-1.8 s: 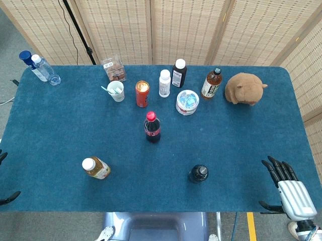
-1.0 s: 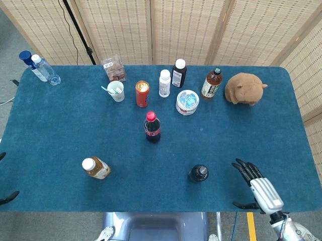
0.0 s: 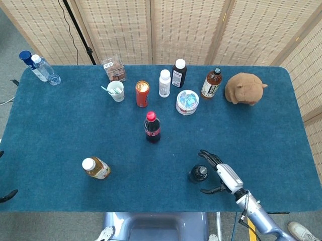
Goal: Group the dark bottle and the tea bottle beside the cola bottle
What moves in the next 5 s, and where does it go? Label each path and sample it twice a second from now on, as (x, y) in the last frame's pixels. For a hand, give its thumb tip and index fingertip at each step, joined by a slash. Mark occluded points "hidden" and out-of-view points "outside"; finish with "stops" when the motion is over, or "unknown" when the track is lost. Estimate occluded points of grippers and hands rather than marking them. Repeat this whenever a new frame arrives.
dark bottle with black cap: (198, 174) (199, 170) (201, 161) (200, 136) (187, 133) (178, 131) (172, 131) (171, 131) (172, 132) (171, 136) (171, 136)
left robot hand: (18, 190)/(4, 151) (17, 190)/(3, 151) (17, 190)/(2, 151) (17, 190)/(4, 151) (16, 190)/(1, 150) (14, 189)/(0, 150) (13, 189)/(0, 150) (11, 189)/(0, 149) (11, 189)/(0, 149) (10, 190)/(0, 150) (19, 187)/(11, 146)
right robot hand: (200, 190)/(198, 154) (197, 182)/(197, 156) (195, 169)/(197, 152) (194, 146)/(198, 128) (181, 143)/(185, 124) (172, 141)/(177, 122) (165, 141)/(171, 121) (165, 142)/(170, 122) (166, 144)/(168, 118) (168, 148)/(167, 117) (183, 157)/(183, 120)

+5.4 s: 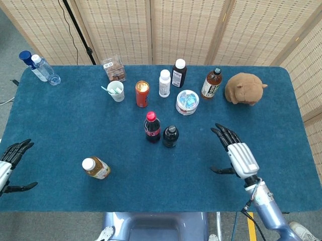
amber tea bottle with white cap: (97, 168) (97, 168) (97, 168) (97, 166) (97, 160) (96, 139) (112, 127) (126, 123) (131, 124) stops
left robot hand: (37, 183)/(34, 143) (69, 180)/(69, 143) (87, 178)/(87, 140) (96, 176)/(96, 146) (101, 170)/(103, 150) (101, 149)/(102, 129) (116, 137)/(115, 116) (131, 132)/(126, 110) (136, 132)/(127, 109) (135, 132)/(129, 102) (128, 129)/(122, 99)
right robot hand: (211, 168)/(211, 129) (235, 184)/(240, 144) (245, 188)/(253, 148) (246, 189)/(255, 148) (245, 189)/(253, 148) (245, 190)/(253, 148) (245, 188)/(253, 147) stops

